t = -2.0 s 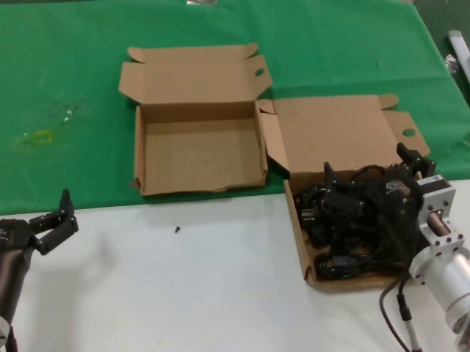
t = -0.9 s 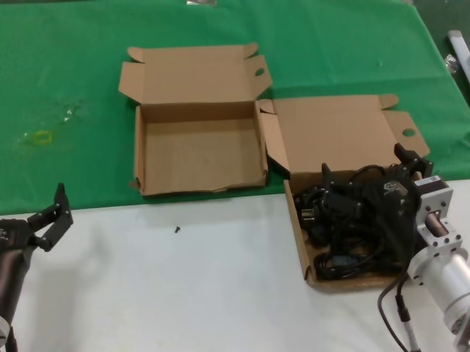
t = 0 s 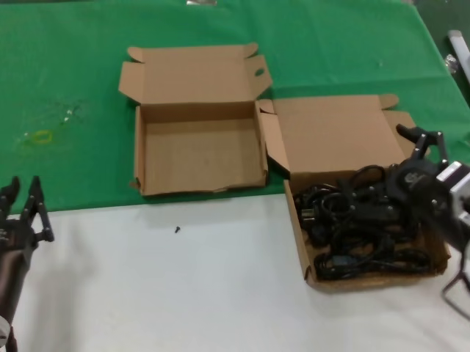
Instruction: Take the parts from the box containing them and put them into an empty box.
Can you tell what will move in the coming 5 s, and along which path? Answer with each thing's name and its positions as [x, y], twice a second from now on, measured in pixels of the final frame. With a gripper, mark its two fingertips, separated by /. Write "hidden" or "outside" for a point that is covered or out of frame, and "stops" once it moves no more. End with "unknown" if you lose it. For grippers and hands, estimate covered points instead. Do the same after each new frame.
bundled black power cord: [356, 196] [356, 196] [356, 196] [356, 196] [357, 196] [358, 195] [353, 189] [328, 158] [303, 127] [266, 110] [212, 117]
robot's right gripper: [342, 182]/[399, 131] [369, 209]/[390, 133] [392, 227]/[383, 154] [392, 215]/[377, 152] [383, 217]/[372, 164] [371, 211]/[365, 185] [376, 206]/[373, 195] [375, 166]/[374, 160] [338, 117]/[338, 110] [256, 116]/[255, 109] [208, 120]/[207, 115]

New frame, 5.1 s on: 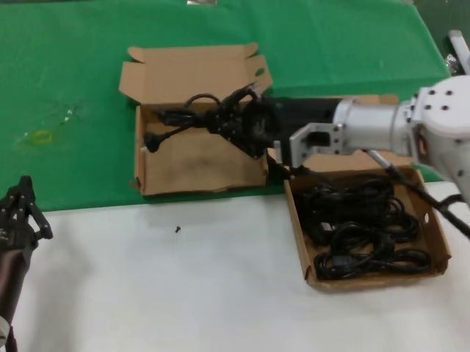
bundled black power cord: [201, 118] [196, 132] [190, 147] stops
robot's left gripper: [26, 182]/[31, 182] [26, 182]/[31, 182] [26, 182]/[31, 182] [26, 182]/[31, 182] [26, 182]/[31, 182] [26, 182]/[31, 182] [22, 183]/[34, 182] [12, 185]/[44, 183] outside/[58, 187] outside/[65, 190] outside/[67, 191]
robot's right gripper: [203, 123]/[202, 117] [196, 137]/[194, 131] [199, 143]/[196, 135] [203, 147]/[197, 125] [208, 157]/[202, 109] [223, 154]/[218, 87] [226, 157]/[227, 87] [236, 162]/[255, 95] [253, 165]/[290, 106] [277, 167]/[330, 120] [310, 168]/[374, 138]

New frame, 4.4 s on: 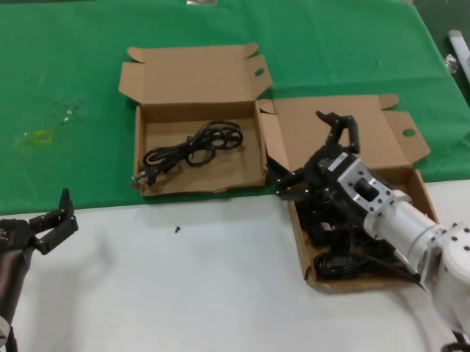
robot's right gripper: [272, 167]/[321, 117] [303, 168]/[365, 134] [332, 168]/[401, 149] stops

